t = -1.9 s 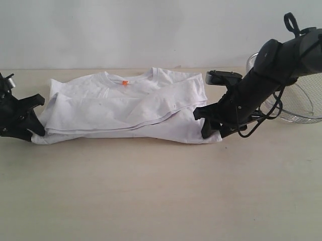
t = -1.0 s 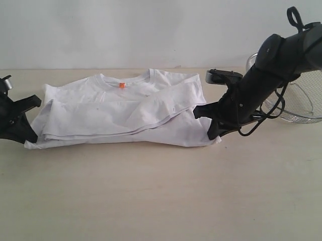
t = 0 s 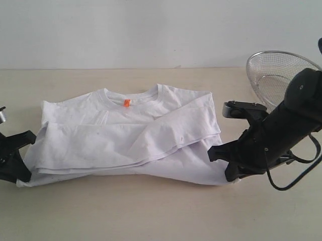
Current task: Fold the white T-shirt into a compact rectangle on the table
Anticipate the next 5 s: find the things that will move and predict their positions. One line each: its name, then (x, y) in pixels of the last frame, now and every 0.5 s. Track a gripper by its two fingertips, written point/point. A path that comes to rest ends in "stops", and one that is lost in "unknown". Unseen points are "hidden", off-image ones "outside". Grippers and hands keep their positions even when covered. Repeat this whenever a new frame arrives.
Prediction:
white T-shirt: (129, 136) (131, 152) (131, 161) stops
robot's left gripper: (26, 181)/(28, 180) (16, 214)/(18, 212) outside/(30, 188) (21, 192)/(46, 174) (34, 196)/(57, 177) (44, 190)/(54, 181) (60, 151)/(61, 150) (60, 148)/(62, 147) (60, 148)/(62, 147) (60, 148)/(62, 147) (63, 143)/(64, 141)
robot's right gripper: (228, 177)/(228, 177) (244, 200)/(244, 200) (228, 197)/(260, 197) (230, 195)/(258, 195) (230, 194)/(258, 195) (230, 194)/(258, 194) (231, 174)/(257, 175) (202, 124)/(226, 126) (206, 133)/(227, 134) (210, 138)/(224, 139) (216, 137)/(216, 137)

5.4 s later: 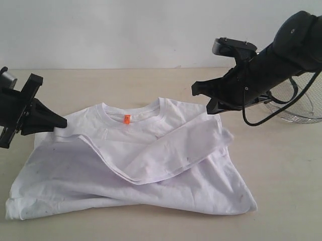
robot's left gripper: (66, 127)/(67, 126) (64, 119)/(65, 117) (66, 109)/(67, 107) (66, 103)/(67, 101) (68, 104)/(69, 102) (69, 104)/(69, 102) (69, 104)/(70, 102) (57, 106)/(69, 85) (47, 82)/(54, 56) (42, 99)/(57, 76) (37, 103)/(53, 80)
robot's right gripper: (208, 110)/(208, 110) (207, 109)/(207, 109) (200, 121)/(200, 121) (163, 150)/(163, 150) (160, 188)/(160, 188) (169, 182)/(169, 182) (171, 166)/(171, 166) (164, 134)/(164, 134) (188, 103)/(188, 103) (202, 120)/(219, 124) (210, 144)/(223, 147)

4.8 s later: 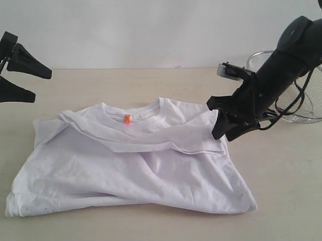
robot's left gripper: (37, 100)/(53, 77) (38, 107)/(54, 85) (38, 107)/(54, 84) (38, 108)/(54, 85) (38, 108)/(54, 85) (37, 108)/(53, 85) (38, 106)/(52, 87) (39, 104)/(50, 89) (39, 104)/(50, 89) (39, 104)/(51, 89) (58, 126)/(60, 125)
robot's right gripper: (212, 137)/(225, 139) (205, 145)/(214, 147) (202, 123)/(202, 123) (205, 111)/(206, 111) (206, 107)/(207, 108) (201, 97)/(217, 108) (195, 94)/(195, 94) (165, 135)/(165, 135) (168, 120)/(168, 120) (184, 86)/(184, 86) (185, 100)/(185, 100)

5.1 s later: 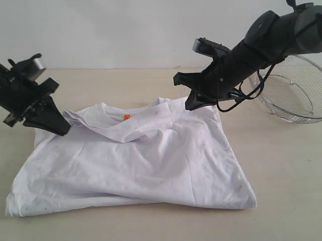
robot's left gripper: (68, 134)/(70, 133) (68, 138)/(70, 138) (52, 138)/(54, 138) (36, 123)/(38, 123) (80, 137)/(81, 137) (98, 123)/(100, 123) (89, 92)/(91, 92) (96, 115)/(98, 116) (47, 111)/(49, 111) (62, 92)/(64, 91) (81, 115)/(83, 115)
robot's right gripper: (186, 108)/(187, 108) (187, 124)/(187, 124) (185, 123)/(185, 123) (185, 123)/(185, 123) (185, 123)/(185, 123) (184, 123)/(184, 123) (184, 122)/(184, 122) (184, 122)/(184, 122) (183, 123)/(183, 123) (196, 102)/(196, 102) (200, 112)/(200, 112)

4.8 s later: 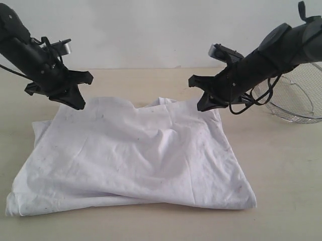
robot's left gripper: (82, 108)/(84, 107) (74, 120)/(76, 120) (67, 131)/(69, 131) (52, 132)/(54, 132) (49, 130)/(51, 130) (36, 100)/(38, 100) (44, 166)/(46, 165) (22, 206)/(24, 206) (12, 211)/(14, 211) (7, 220)/(9, 220) (3, 216)/(5, 216)
robot's right gripper: (198, 108)/(198, 108) (203, 121)/(203, 121) (213, 122)/(213, 122) (217, 122)/(217, 122) (219, 118)/(219, 118) (225, 96)/(225, 96) (221, 146)/(244, 152) (216, 150)/(237, 156) (218, 153)/(240, 159) (218, 152)/(233, 157) (229, 178)/(229, 178)

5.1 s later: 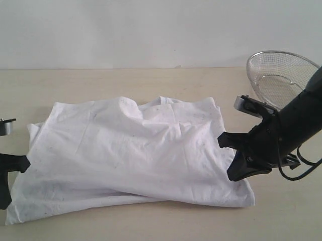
robot's left gripper: (4, 209)/(7, 208) (27, 206)/(29, 206) (30, 217)/(33, 216) (25, 220)/(27, 219) (17, 223)/(19, 222) (30, 188)/(31, 187) (47, 163)/(49, 163) (50, 164)/(51, 164) (52, 170)/(53, 169) stops
robot's right gripper: (228, 178)/(229, 178) (228, 177)/(228, 177) (228, 180)/(228, 180) (236, 193)/(236, 193) (240, 194)/(240, 194) (242, 153)/(242, 153) (222, 134)/(241, 142) (216, 137)/(234, 145) (216, 142)/(235, 150) (213, 142)/(231, 151) (203, 150)/(214, 155)

